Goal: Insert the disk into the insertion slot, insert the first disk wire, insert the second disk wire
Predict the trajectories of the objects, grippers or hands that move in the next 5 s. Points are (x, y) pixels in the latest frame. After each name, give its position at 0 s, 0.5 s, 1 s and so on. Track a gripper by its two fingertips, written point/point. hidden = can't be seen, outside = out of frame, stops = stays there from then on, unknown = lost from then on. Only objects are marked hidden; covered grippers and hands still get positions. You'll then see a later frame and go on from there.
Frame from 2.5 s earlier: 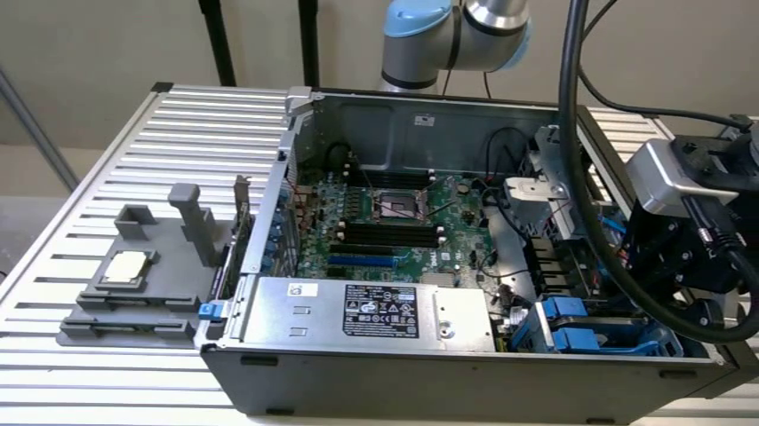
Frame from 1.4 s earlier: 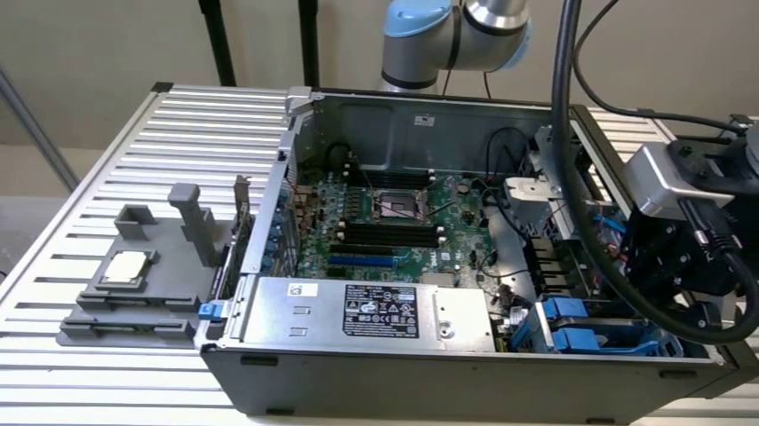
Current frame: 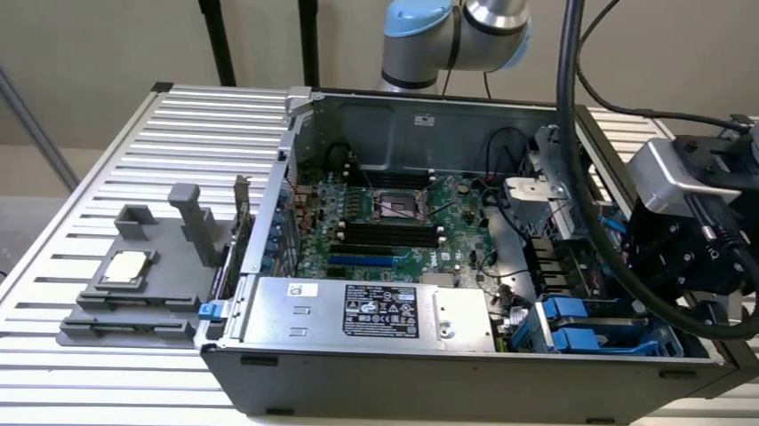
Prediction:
gripper: (618, 298)/(623, 313) (628, 287)/(634, 302) (641, 272)/(648, 288) (648, 262)/(655, 278) (623, 263)/(629, 278) (613, 263)/(619, 278) (613, 263)/(619, 278) (613, 263)/(619, 278) (613, 263)/(619, 278) (619, 259)/(625, 274) (620, 265)/(626, 280)

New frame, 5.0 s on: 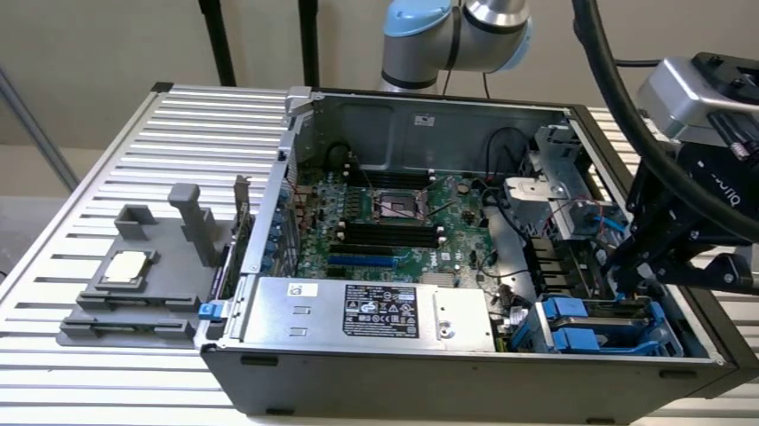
gripper: (620, 265)/(626, 280) (619, 270)/(625, 286) (615, 272)/(624, 295) (615, 276)/(623, 296) (617, 281)/(622, 293) (615, 285)/(618, 291) (603, 290)/(606, 296) (602, 292)/(605, 298) (604, 293)/(606, 300) stops

